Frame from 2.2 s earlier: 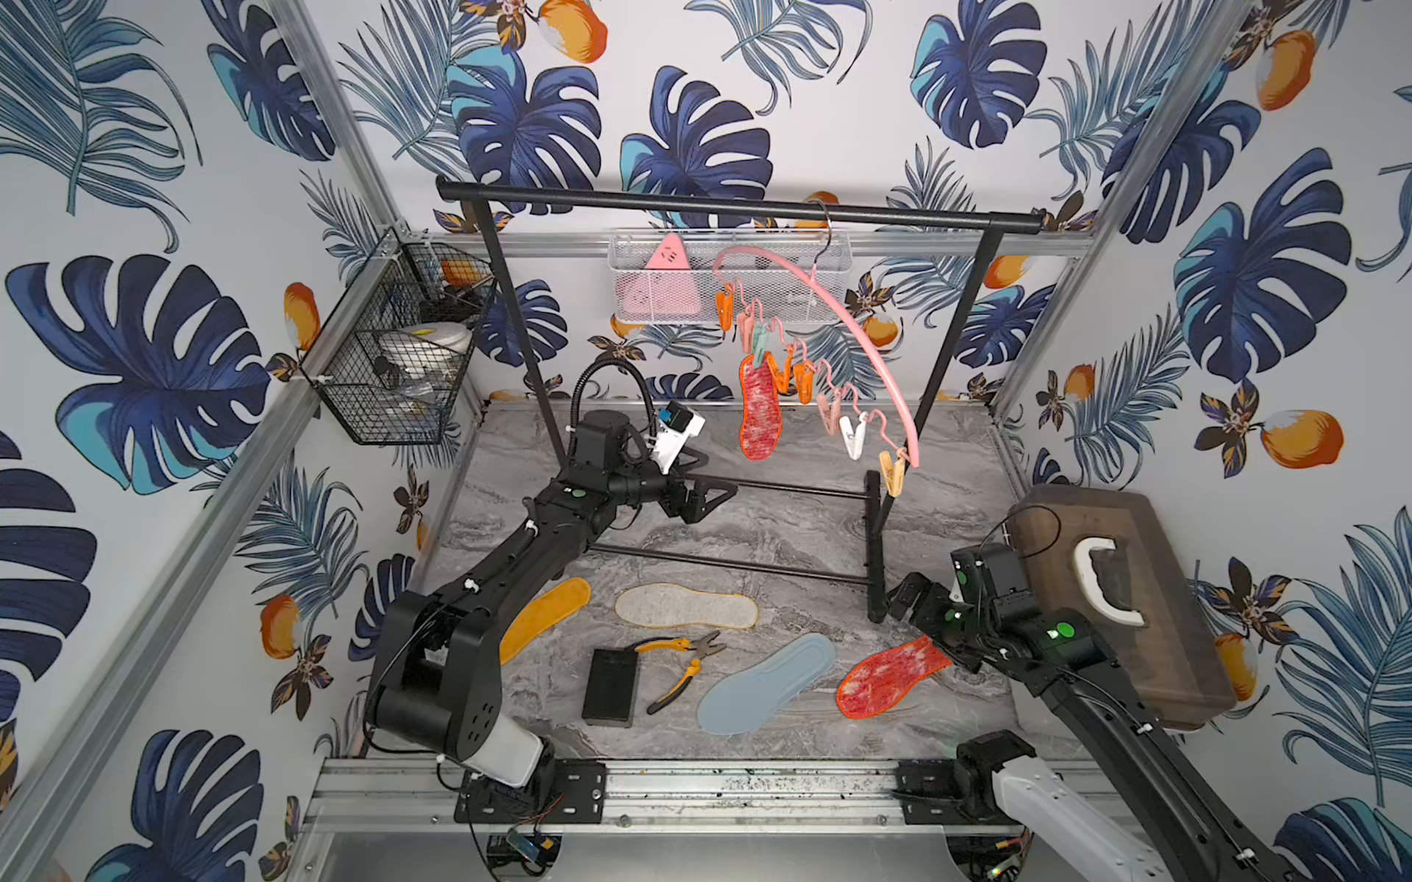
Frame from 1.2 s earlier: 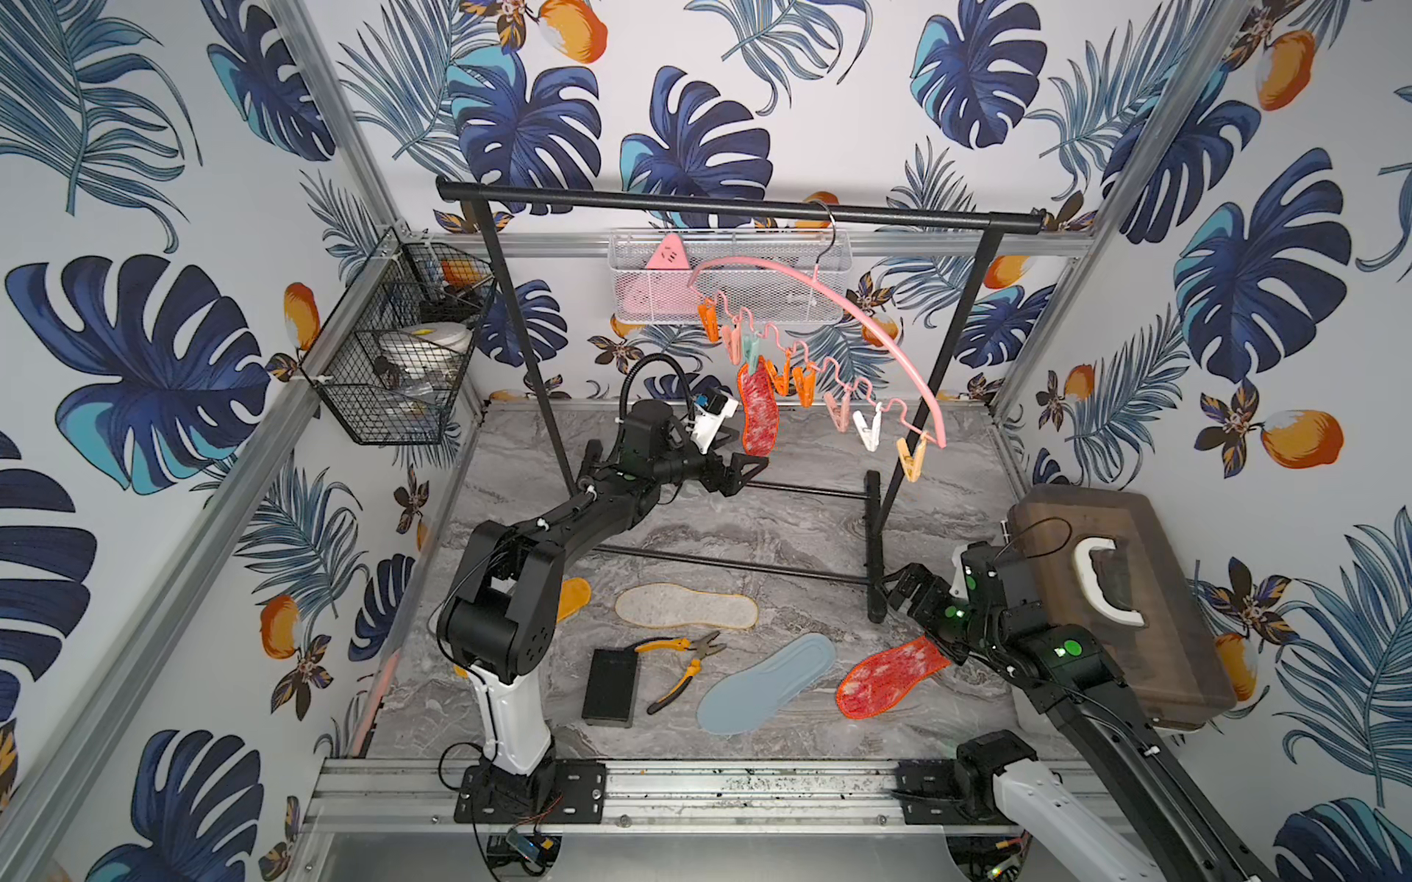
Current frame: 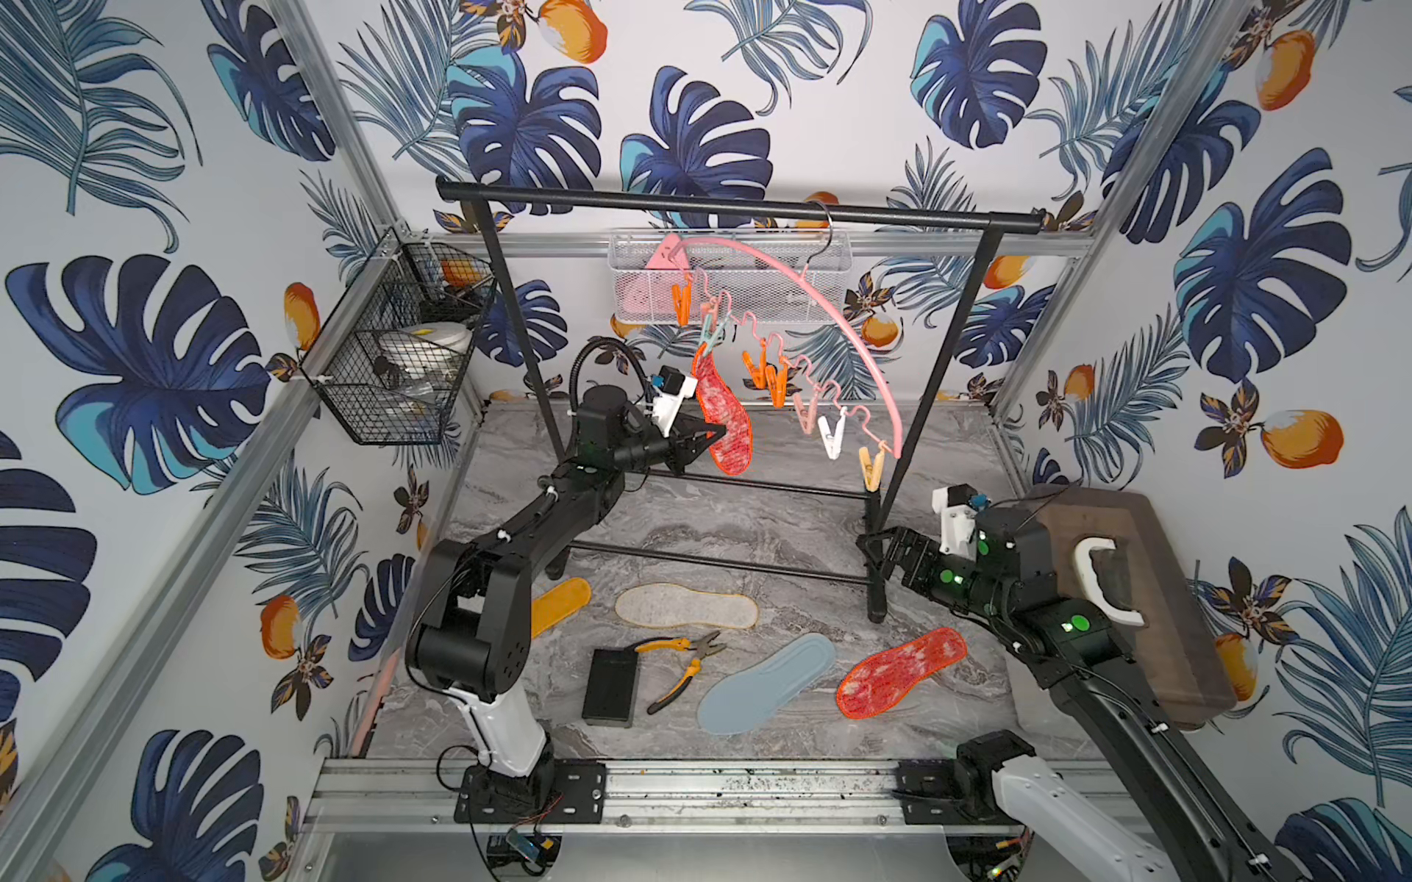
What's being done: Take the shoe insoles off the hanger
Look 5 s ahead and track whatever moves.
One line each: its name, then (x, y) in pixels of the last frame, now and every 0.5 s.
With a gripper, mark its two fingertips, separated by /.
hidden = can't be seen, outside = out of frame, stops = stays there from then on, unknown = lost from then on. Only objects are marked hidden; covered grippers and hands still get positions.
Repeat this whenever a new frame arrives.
red patterned insole: (721, 415) (704, 439) (706, 452) (710, 461) (715, 465) (718, 468) (724, 472) (732, 477) stops
pink clip hanger: (790, 346) (788, 353) (797, 355) (797, 359) (797, 359) (799, 358) (805, 360) (816, 362) stops
robot's left gripper: (723, 428)/(725, 429) (702, 447)/(704, 448) (702, 463)/(704, 464) (708, 475)/(710, 476) (712, 483)/(713, 485) (714, 493)/(715, 494) (716, 492)/(717, 493) (729, 498)/(729, 499) stops
robot's right gripper: (859, 540)/(900, 560) (912, 520)/(955, 538) (873, 556)/(893, 553) (843, 561)/(853, 549) (791, 567)/(815, 556) (776, 492)/(786, 482) (756, 442)/(750, 435) (754, 422)/(744, 415) (753, 410)/(742, 403) (746, 402)/(734, 397) (743, 397)/(734, 395)

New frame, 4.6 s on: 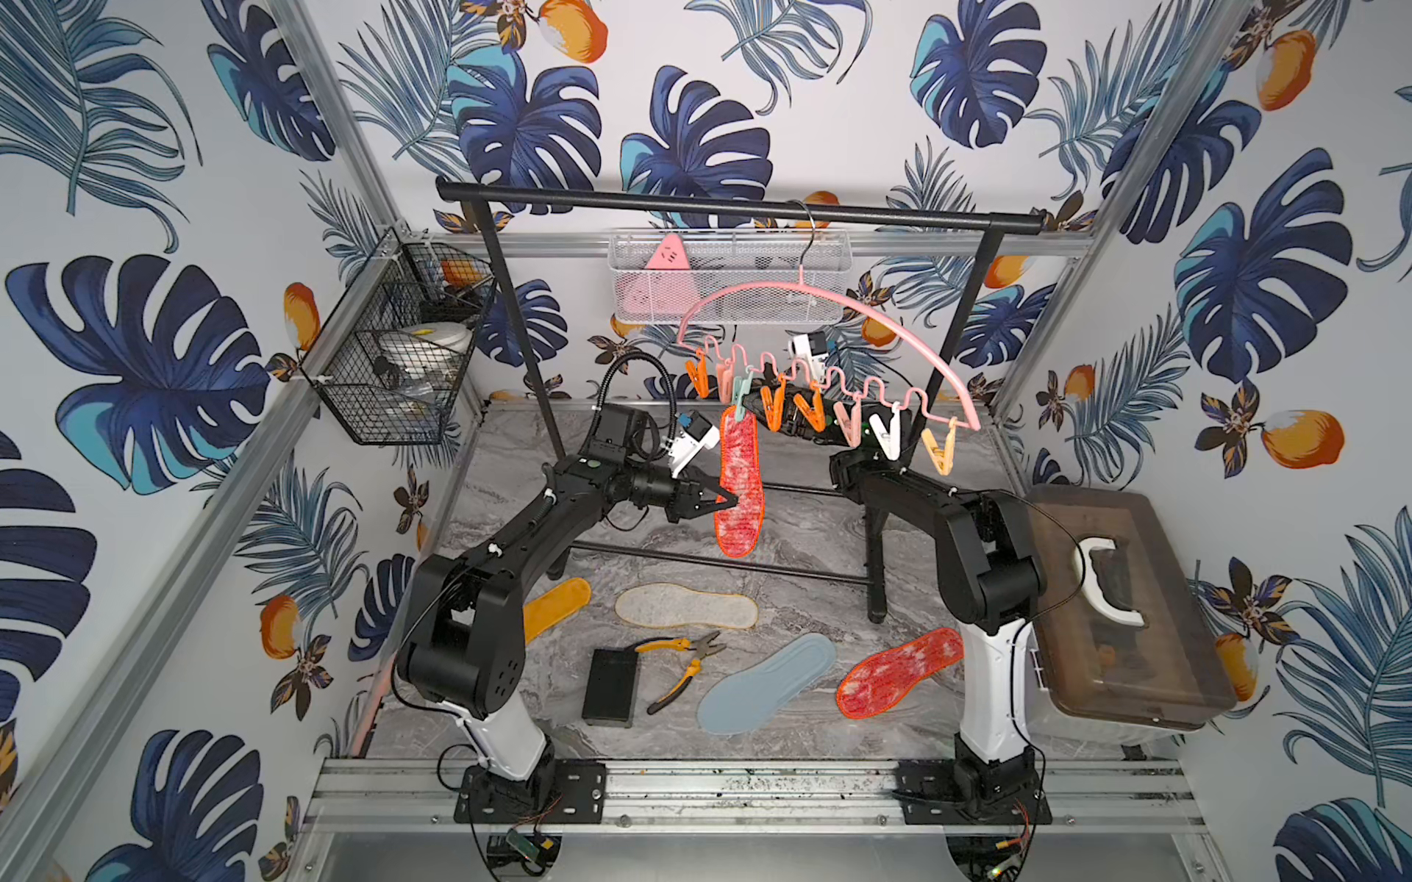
red patterned insole: (739, 483) (739, 482) (739, 481) (739, 484) (718, 501) (682, 516) (636, 525) (593, 559) (557, 627) (545, 668) (552, 666)
pink clip hanger: (825, 364) (826, 364) (827, 364) (824, 359) (800, 346) (789, 346) (791, 362) (780, 368) (772, 369) (767, 363) (774, 355)
robot's left gripper: (735, 500)/(736, 501) (736, 496)/(736, 498) (735, 497)/(736, 498) (733, 499)/(734, 500) (725, 518)/(725, 519) (674, 532)/(675, 533) (628, 542)/(630, 543) (588, 565)/(591, 566) (535, 646)/(537, 648) (524, 698)/(525, 700) (532, 668)/(540, 676)
robot's right gripper: (744, 400)/(733, 396) (743, 397)/(734, 395) (743, 394)/(735, 392) (743, 390)/(737, 389) (743, 391)/(734, 390) (740, 421)/(733, 424) (748, 479)/(745, 483) (757, 532)/(757, 533) (766, 548)/(766, 546) stops

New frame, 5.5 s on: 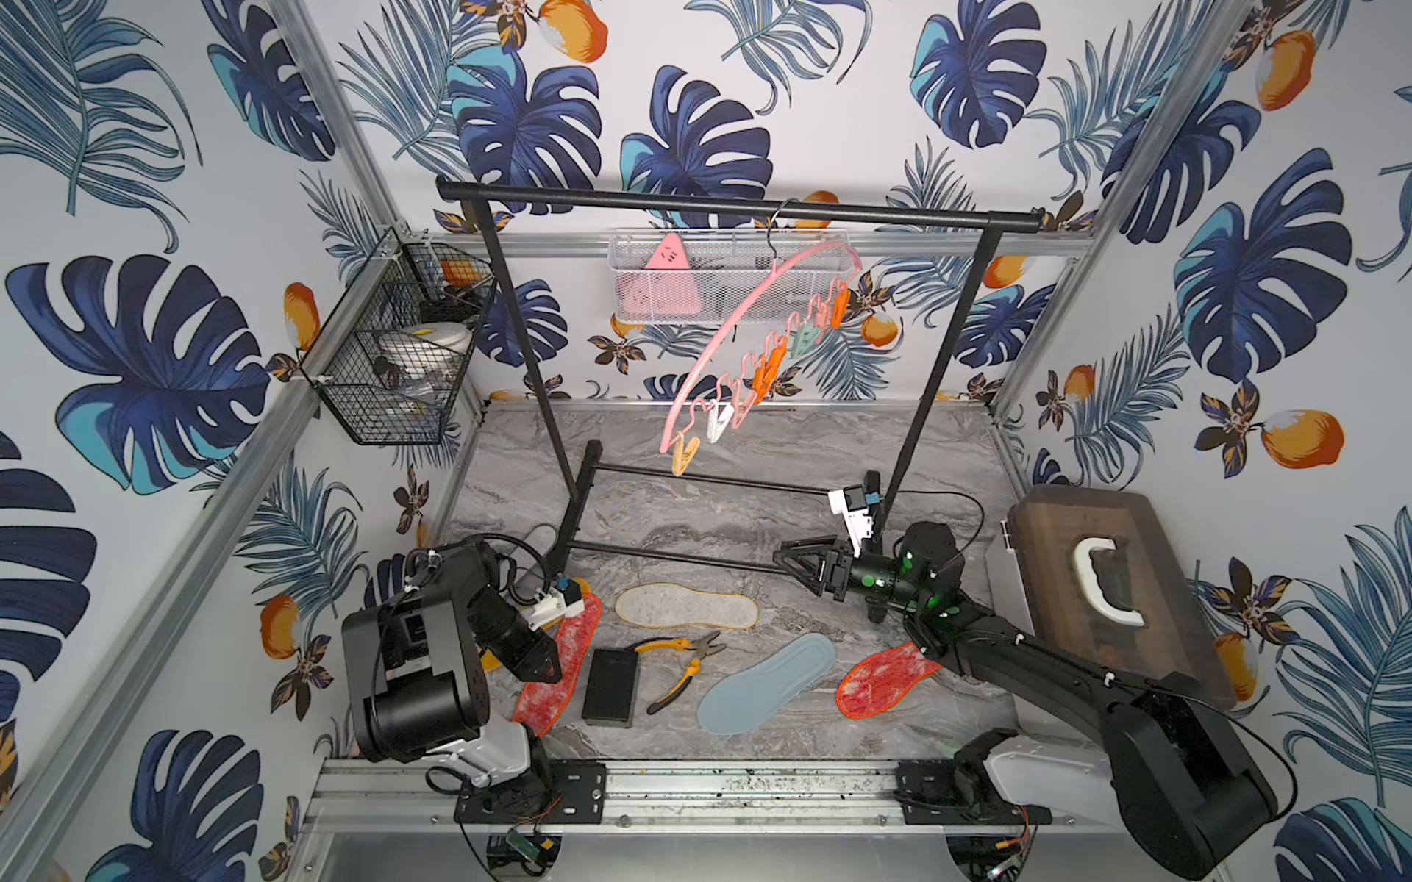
pink clip hanger: (763, 348) (762, 348) (768, 350) (764, 349) (762, 351) (764, 354) (768, 359) (772, 365) (771, 368) (771, 368) (784, 368)
robot's left gripper: (548, 671)/(559, 681) (557, 669)/(568, 684) (551, 654)/(559, 672) (557, 570)/(595, 586) (572, 550)/(619, 569) (549, 528)/(601, 536) (544, 532)/(598, 539) (563, 524)/(613, 532) stops
robot's right gripper: (774, 556)/(782, 548) (775, 559)/(783, 550) (777, 558)/(790, 547) (836, 545)/(888, 539) (886, 550)/(943, 555) (881, 539)/(936, 542) (878, 526)/(931, 528) stops

